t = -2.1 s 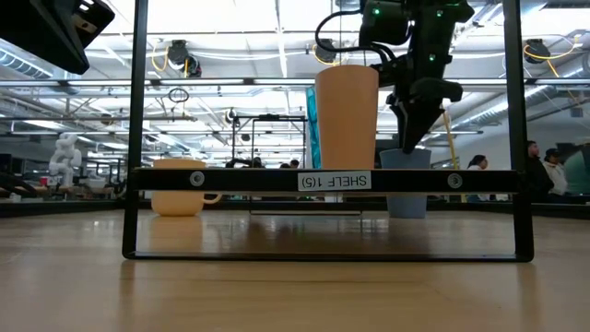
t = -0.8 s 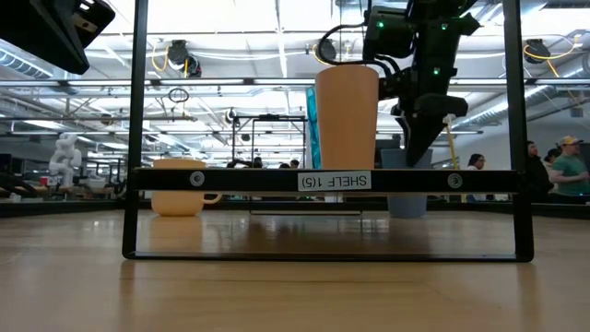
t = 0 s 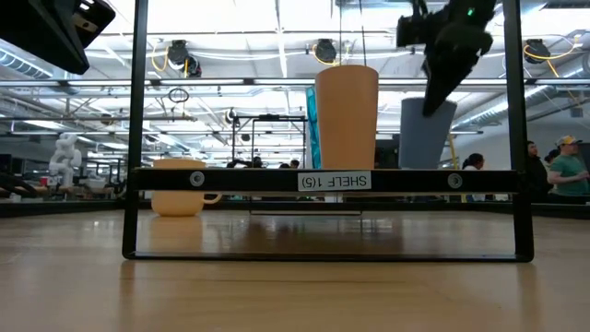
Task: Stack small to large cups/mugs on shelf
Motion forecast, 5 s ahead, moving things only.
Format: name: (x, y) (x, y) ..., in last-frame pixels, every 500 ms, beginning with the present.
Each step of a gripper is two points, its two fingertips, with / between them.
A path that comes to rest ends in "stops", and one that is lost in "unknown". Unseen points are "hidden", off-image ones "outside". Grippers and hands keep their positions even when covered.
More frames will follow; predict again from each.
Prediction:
gray ribbed cup: (424, 136) (418, 74) (395, 23) (379, 6) (368, 11) (362, 21) (364, 36) (366, 51) (368, 61) (372, 64) (366, 67)
robot's left gripper: (81, 70)/(77, 69) (82, 68)/(77, 67) (82, 68)/(77, 67) (83, 64)/(79, 63) (86, 57)/(81, 56) (86, 57)/(81, 56) (86, 57)/(81, 56) (86, 57)/(82, 55) (95, 62)/(91, 61) (103, 66)/(99, 65) (103, 66)/(99, 65)
robot's right gripper: (426, 110)/(426, 110) (424, 46)/(424, 46) outside outside outside outside outside (398, 17)/(398, 17) (410, 41)/(410, 41) (416, 41)/(416, 41) (415, 44)/(413, 45)

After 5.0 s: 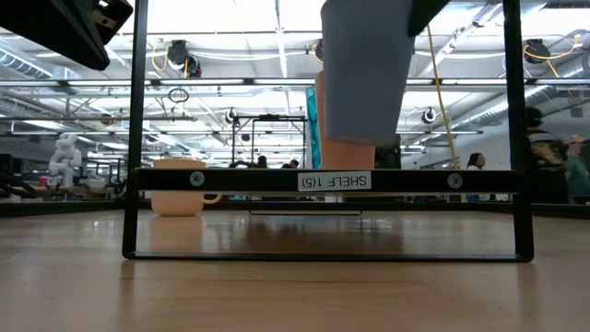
gray ribbed cup: (366, 67) (371, 98) (375, 102) (375, 102) (375, 102) (375, 102) (375, 102) (375, 102) (371, 102) stops
robot's left gripper: (103, 66)/(99, 65) (103, 66)/(99, 65) (103, 66)/(99, 65) (103, 66)/(99, 65) (103, 66)/(99, 65) (110, 66)/(106, 65) (138, 75)/(135, 74) (142, 76)/(139, 75) (145, 58)/(142, 57) (145, 57)/(142, 57) (163, 64)/(161, 64)
robot's right gripper: (415, 44)/(413, 45) (420, 75)/(417, 75) (422, 75)/(412, 75) (425, 63)/(386, 63) (419, 16)/(381, 18) outside (465, 68)/(443, 79) (452, 82)/(438, 88) (449, 83)/(439, 88) (438, 120)/(433, 121) (442, 115)/(437, 117)

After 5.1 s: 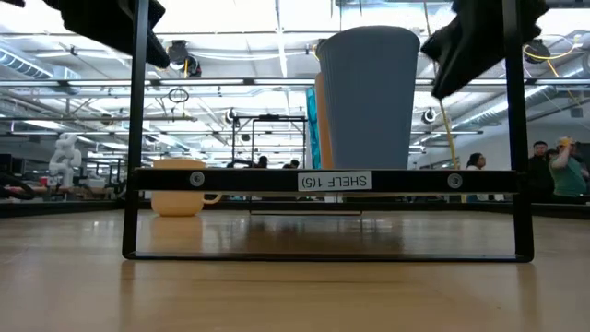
robot's left gripper: (166, 63)/(164, 63) (165, 40)/(164, 39) (131, 64)/(129, 63) (100, 55)/(97, 53) (120, 34)/(118, 33) (133, 44)/(132, 43) (158, 67)/(154, 66) (165, 79)/(159, 77) (173, 106)/(166, 107) (176, 132)/(170, 134) (180, 148)/(172, 151)
robot's right gripper: (444, 99)/(440, 101) (426, 37)/(423, 39) (422, 34)/(419, 36) (422, 34)/(419, 36) (422, 34)/(419, 36) (432, 35)/(428, 37) stops

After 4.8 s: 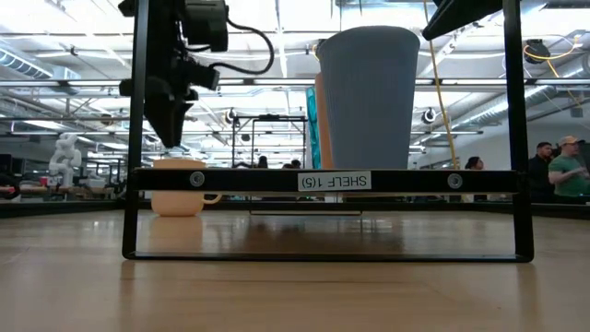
pale orange mug: (181, 187) (181, 187) (181, 187) (180, 185) (184, 174) (207, 131) (224, 118) (236, 127) (248, 140) (252, 143) (258, 142)
robot's left gripper: (176, 145)/(169, 147) (178, 156)/(169, 158) (176, 166)/(169, 169) (172, 168)/(170, 168) (174, 153)/(173, 153) (197, 103)/(196, 103) (220, 84)/(220, 84) (239, 107)/(239, 107) (255, 116)/(256, 116) (258, 121)/(259, 121) (263, 119)/(263, 119)

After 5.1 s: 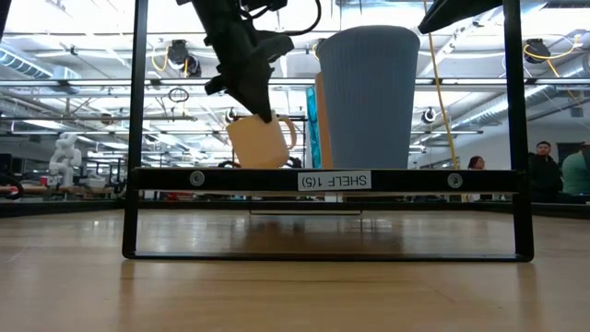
pale orange mug: (260, 142) (261, 143) (261, 143) (260, 145) (260, 147) (263, 152) stops
robot's left gripper: (266, 119)/(266, 119) (266, 122)/(266, 121) (267, 121)/(268, 120) (268, 123)/(268, 123) (273, 127)/(275, 126) (280, 128)/(282, 127) (289, 123)/(291, 122) (254, 88)/(255, 88) (213, 125)/(214, 126) (207, 156)/(208, 157) (222, 166)/(223, 166)

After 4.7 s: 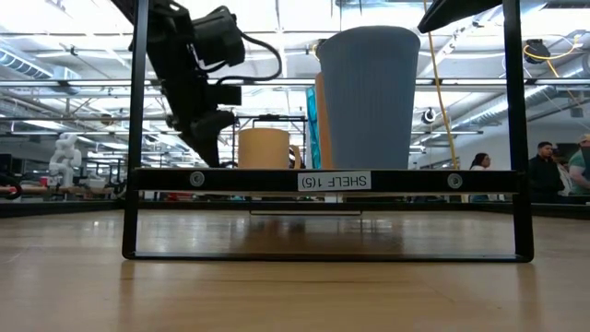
robot's left gripper: (215, 165)/(216, 166) (227, 165)/(228, 165) (239, 160)/(240, 160) (243, 153)/(244, 153) (220, 94)/(220, 94) (206, 105)/(206, 105) (201, 101)/(201, 101) (190, 95)/(190, 94) (178, 83)/(177, 82) (173, 70)/(172, 69) (175, 78)/(174, 76)
robot's right gripper: (428, 29)/(424, 30) (428, 29)/(424, 30) (428, 29)/(424, 30) (428, 29)/(424, 30) (425, 23)/(420, 25) outside outside outside outside outside outside

